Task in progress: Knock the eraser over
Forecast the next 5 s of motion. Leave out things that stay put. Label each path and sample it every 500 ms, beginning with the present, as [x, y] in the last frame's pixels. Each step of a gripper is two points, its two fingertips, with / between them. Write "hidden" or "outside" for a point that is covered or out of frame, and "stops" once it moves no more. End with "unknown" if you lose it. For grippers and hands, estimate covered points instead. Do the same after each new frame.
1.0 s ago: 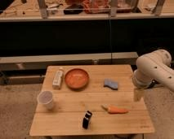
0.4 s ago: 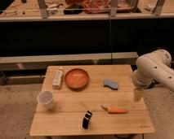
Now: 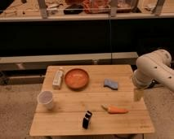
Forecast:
robot's right gripper: [135, 101]/[130, 81] [135, 101]/[130, 81] [131, 107]/[124, 87] [127, 113]/[118, 92] [124, 118]/[113, 97] [123, 121]/[111, 101] [121, 125]/[108, 104] [117, 126]/[105, 106] [112, 125]/[103, 111] [107, 121]/[103, 116] [99, 118]/[98, 117]

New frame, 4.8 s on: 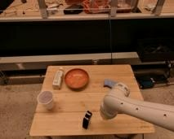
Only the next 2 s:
black eraser with white stripes: [87, 120] [87, 120] [87, 120] [83, 121] [85, 126]
robot's right gripper: [103, 119]/[102, 117] [98, 118]/[97, 116] [93, 117]/[92, 115] [88, 117]/[87, 116] [84, 118]/[83, 117]

